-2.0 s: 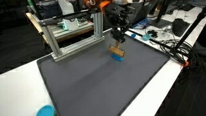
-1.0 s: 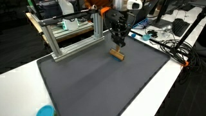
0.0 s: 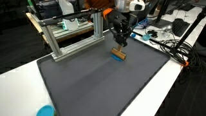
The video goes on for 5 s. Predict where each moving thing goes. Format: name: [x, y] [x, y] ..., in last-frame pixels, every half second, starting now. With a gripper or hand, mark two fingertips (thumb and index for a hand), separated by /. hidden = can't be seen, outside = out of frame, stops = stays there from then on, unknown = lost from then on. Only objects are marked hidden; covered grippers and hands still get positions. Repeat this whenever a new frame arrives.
wooden roller: [119, 52] [122, 50] [121, 42] [118, 36] [120, 40] [122, 44] [122, 49] [121, 51] [120, 52] stops
human hand on the left: [93, 9]/[92, 10] [91, 4]/[91, 8] [94, 0]/[93, 2] [98, 3]/[97, 5] [96, 3]/[96, 6] [95, 4]/[94, 7] [95, 6]/[94, 9] [95, 7]/[94, 9] stops
gripper: [123, 41]/[119, 38] [124, 41]/[120, 38] [126, 28]/[121, 25] [123, 20]/[117, 19] [128, 24]/[123, 22] [130, 29]/[125, 27] [129, 36]/[124, 34] [127, 39]/[123, 36] stops

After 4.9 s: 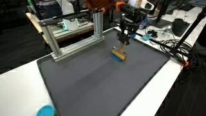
wooden roller: [119, 53] [119, 53] [119, 53] [119, 53] [119, 53] [117, 54] [106, 58] [111, 53] [111, 35] [100, 25] [101, 24]
gripper: [127, 40]/[122, 37] [127, 40]/[122, 37] [128, 40]/[123, 37] [127, 40]/[123, 37] [126, 41]/[122, 38] [125, 41]/[122, 38] [116, 46]/[113, 43] [119, 41]/[117, 37] [112, 15]/[112, 12] [99, 5]/[100, 3] [99, 4]/[103, 2]

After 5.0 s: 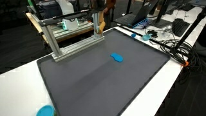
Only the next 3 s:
wooden roller: [101, 24] [97, 24] [90, 23] [90, 23] [90, 23] stops
gripper: [99, 4]/[103, 2] [93, 5]/[99, 4] [86, 6]/[92, 5] [86, 5]/[92, 4] [87, 6]/[93, 5] [85, 7]/[90, 6] [82, 5]/[91, 3]

